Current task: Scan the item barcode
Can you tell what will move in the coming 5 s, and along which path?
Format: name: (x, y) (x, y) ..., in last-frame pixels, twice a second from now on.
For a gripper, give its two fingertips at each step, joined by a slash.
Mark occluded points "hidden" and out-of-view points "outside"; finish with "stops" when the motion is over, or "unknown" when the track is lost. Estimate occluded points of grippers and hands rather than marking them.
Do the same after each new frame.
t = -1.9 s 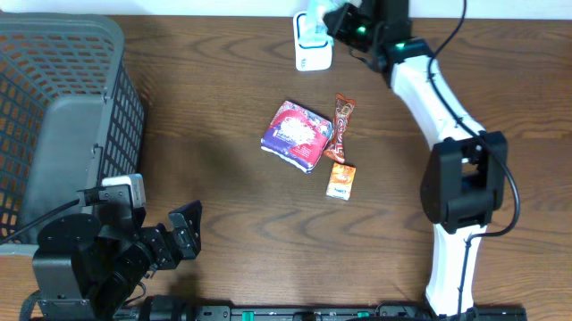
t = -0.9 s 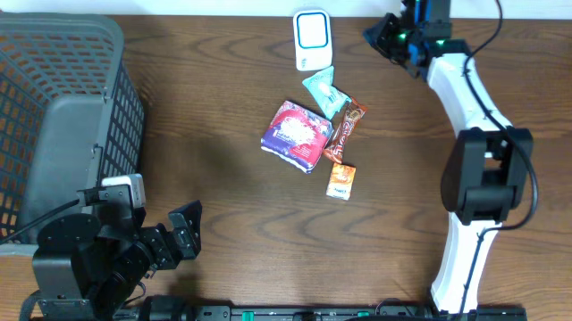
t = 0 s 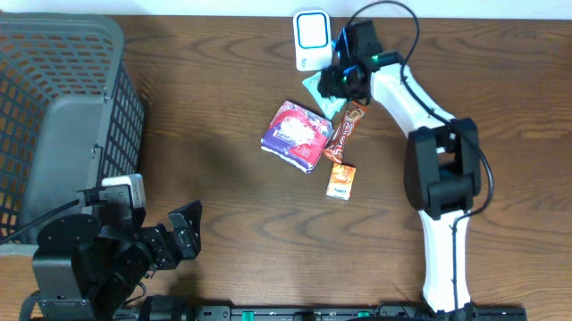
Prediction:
light teal packet: (325, 92) (324, 85) (315, 39) (356, 24) (449, 64) (535, 120) (556, 141) stops
red candy bar: (345, 130) (345, 130) (345, 130) (345, 130) (345, 130) (345, 130) (346, 132) (347, 136) (349, 140) (353, 128) (341, 113)
right gripper: (322, 84)/(325, 93) (322, 78)/(324, 83) (317, 32)/(319, 36) (360, 20)/(362, 25) (450, 57)/(452, 61) (512, 88)/(522, 98) (483, 93)/(504, 112) (430, 111)/(446, 124) (377, 128)/(389, 136) (348, 125)/(353, 129) (334, 109)/(336, 112)

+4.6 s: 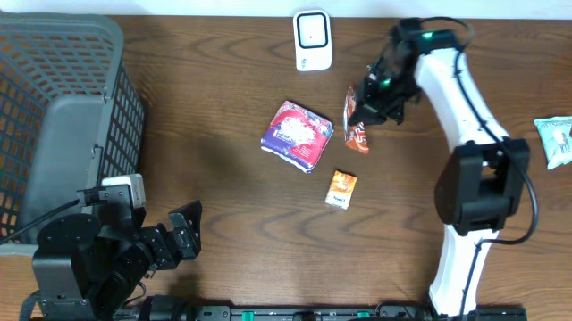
red candy bar: (354, 120) (338, 111) (302, 39) (315, 45) (404, 75) (509, 108) (523, 110) stops
right gripper: (349, 119)/(352, 122) (330, 106)/(332, 110) (298, 39)/(300, 43) (309, 47)/(312, 51) (400, 68)/(404, 72) (499, 89)/(511, 97) (457, 91)/(492, 114) (382, 130)/(413, 152) (350, 163)/(371, 173) (344, 178)/(365, 183) (339, 184)/(361, 191)

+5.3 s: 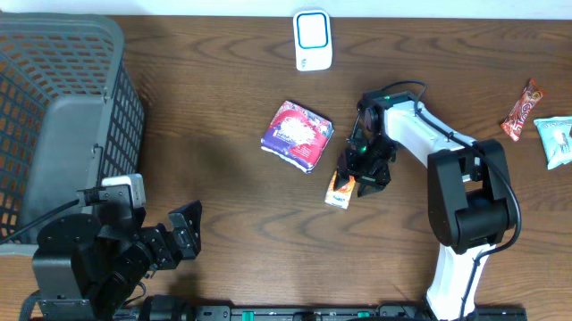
small orange tissue pack: (341, 189) (340, 190) (324, 188) (314, 189) (310, 119) (292, 38) (283, 48) (322, 86) (332, 89) stops
right gripper: (336, 186)/(359, 194) (342, 187)/(346, 192) (327, 186)/(330, 190) (319, 187)/(321, 191) (316, 120)/(317, 124) (296, 41)/(297, 45) (288, 53)/(289, 56) (326, 88)/(328, 92) (336, 91)/(337, 94) (341, 91)/(342, 95) (347, 78)/(348, 83)

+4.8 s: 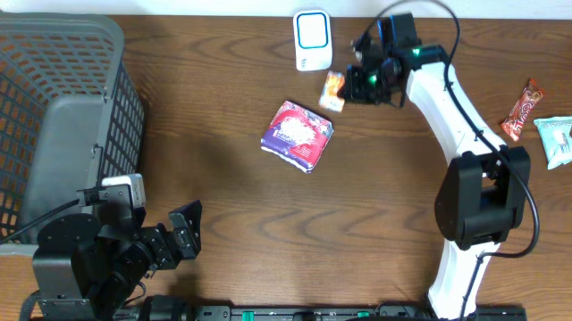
small orange tissue pack: (333, 91) hidden hidden (334, 11) (327, 20) (326, 23) (321, 33) (321, 32) (323, 29) (325, 26) hidden
right gripper: (339, 90)/(340, 95) (359, 59)/(359, 65) (343, 24)/(343, 30) (334, 16)/(335, 23) (328, 22)/(328, 29) (327, 25)/(328, 32) (320, 32)/(323, 39) (321, 32)/(323, 38) (323, 30)/(325, 36) (325, 27)/(328, 34) (326, 42)/(328, 49)

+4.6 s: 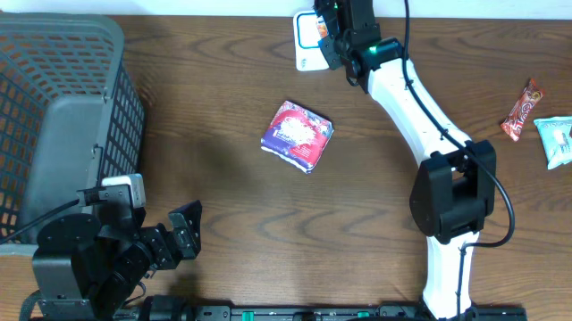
small orange tissue pack: (325, 26) hidden hidden hidden (322, 73) (323, 78) (334, 101) stops
right gripper: (325, 27)/(328, 34) (326, 45)/(328, 52) (327, 64)/(328, 70) (325, 64)/(326, 70) (323, 69)/(324, 75) (326, 70)/(328, 75) (321, 75)/(330, 84) (310, 67)/(335, 95) (319, 60)/(338, 99) (334, 54)/(339, 102) (351, 54)/(347, 107)

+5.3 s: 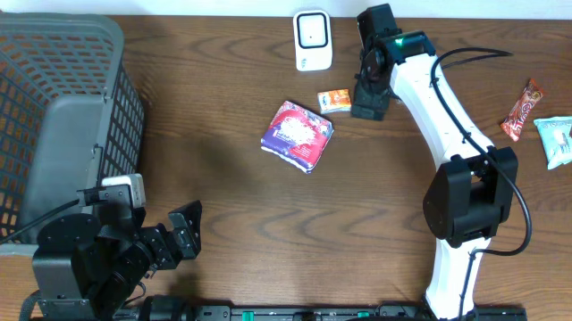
right gripper: (362, 59)/(356, 112) (368, 66)/(368, 119) (349, 68)/(356, 122) (330, 70)/(343, 124) (326, 57)/(333, 116) (359, 59)/(362, 105) (355, 64)/(349, 107) (348, 77)/(346, 108) (343, 90)/(343, 109) (340, 101)/(341, 110) (339, 96)/(341, 104)

